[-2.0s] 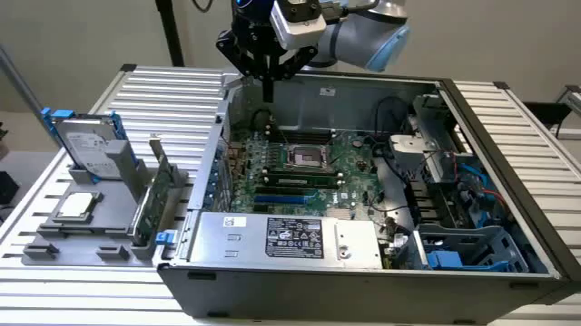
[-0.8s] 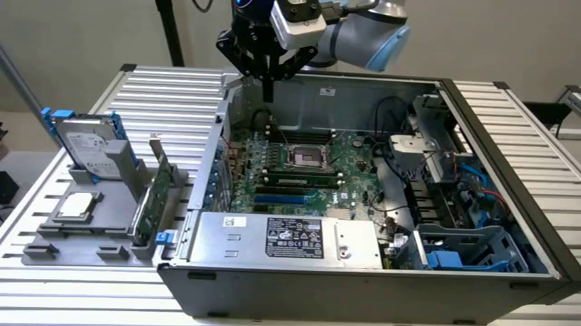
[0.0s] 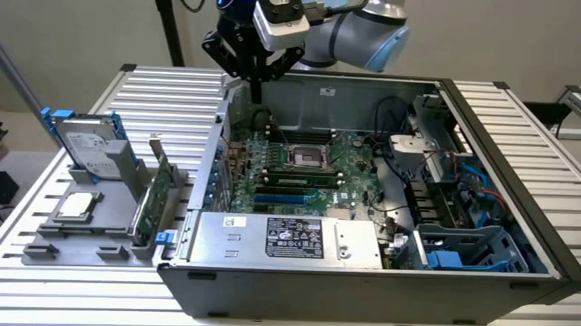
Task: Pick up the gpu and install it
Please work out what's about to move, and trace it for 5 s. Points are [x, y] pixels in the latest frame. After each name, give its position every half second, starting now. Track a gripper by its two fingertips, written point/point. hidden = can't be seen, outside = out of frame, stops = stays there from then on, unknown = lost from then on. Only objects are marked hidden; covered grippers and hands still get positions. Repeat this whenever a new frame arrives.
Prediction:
gripper: [258, 101]/[258, 100] [244, 103]/[243, 103] [228, 105]/[227, 105] [211, 107]/[211, 107] [194, 110]/[194, 110] [177, 113]/[177, 113] [159, 117]/[159, 117] [143, 121]/[142, 121] [128, 126]/[127, 126] stops

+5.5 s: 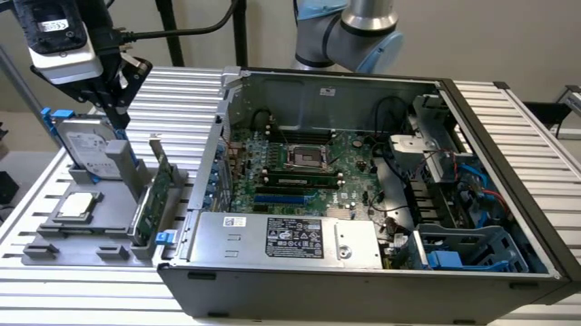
gripper: [123, 126]/[123, 126] [129, 127]/[117, 126] [137, 127]/[108, 125] [140, 131]/[107, 129] [142, 136]/[110, 134] [144, 141]/[112, 140] [145, 147]/[114, 145] [147, 152]/[116, 150] [148, 157]/[118, 156] [150, 163]/[119, 161] [151, 168]/[121, 167]

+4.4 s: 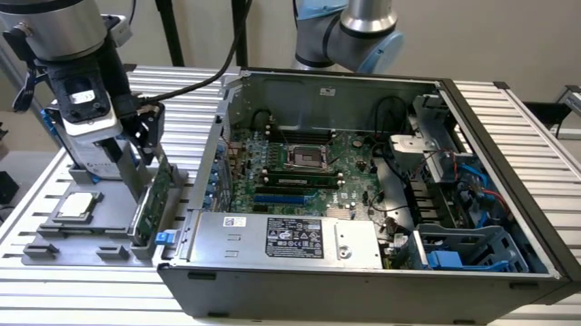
gripper: [149, 162]/[119, 160] [150, 167]/[121, 166] [152, 172]/[122, 171] [153, 177]/[124, 175] [154, 181]/[125, 180] [155, 186]/[126, 184] [156, 190]/[128, 189] [158, 194]/[130, 193] [158, 198]/[131, 196] [160, 199]/[133, 198] [162, 199]/[136, 198]

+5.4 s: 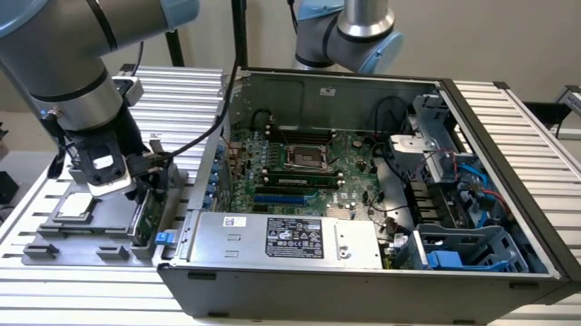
gripper: [161, 199]/[135, 198] [161, 199]/[136, 198] [160, 200]/[140, 199] [159, 199]/[144, 199] [159, 200]/[144, 199] [158, 200]/[146, 200] [158, 200]/[147, 200] [157, 200]/[147, 200] [156, 200]/[146, 200] [154, 200]/[144, 199] [153, 196]/[142, 196]

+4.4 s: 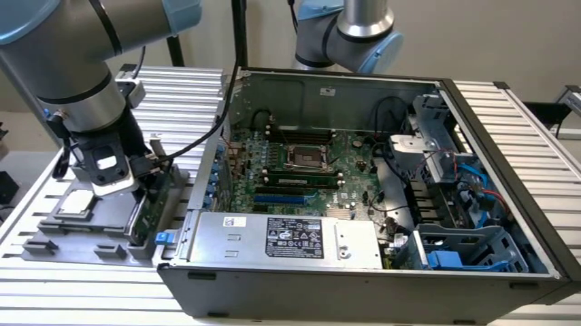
green graphics card: [152, 199] [149, 196] [147, 192] [144, 184] [140, 176] [137, 169] [138, 159] [144, 148] [150, 137] [156, 126] [163, 115]
gripper: [155, 200]/[144, 199] [153, 197]/[143, 197] [151, 192]/[140, 192] [147, 184]/[137, 183] [144, 175]/[133, 174] [142, 164]/[130, 164] [140, 153]/[128, 153] [141, 142]/[129, 141] [148, 129]/[135, 128] [157, 115]/[144, 114] [171, 101]/[157, 101]

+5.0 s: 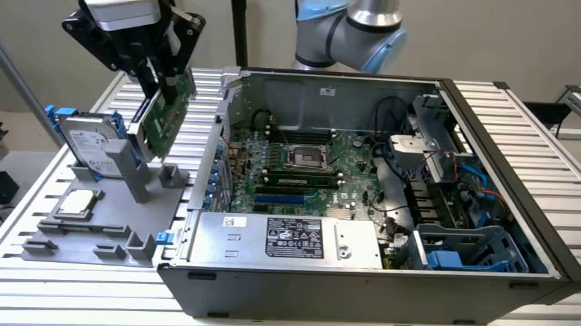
green graphics card: [163, 115] [180, 115] [198, 115] [217, 117] [235, 120] [253, 123] [270, 126] [287, 129] [295, 130] [304, 131] [317, 133]
gripper: [171, 101]/[157, 101] [189, 98]/[175, 98] [209, 99]/[194, 98] [228, 100]/[213, 99] [247, 102]/[233, 101] [266, 107]/[252, 107] [283, 113]/[270, 112] [295, 116]/[281, 115] [302, 118]/[289, 117] [309, 120]/[296, 119] [322, 121]/[309, 120]

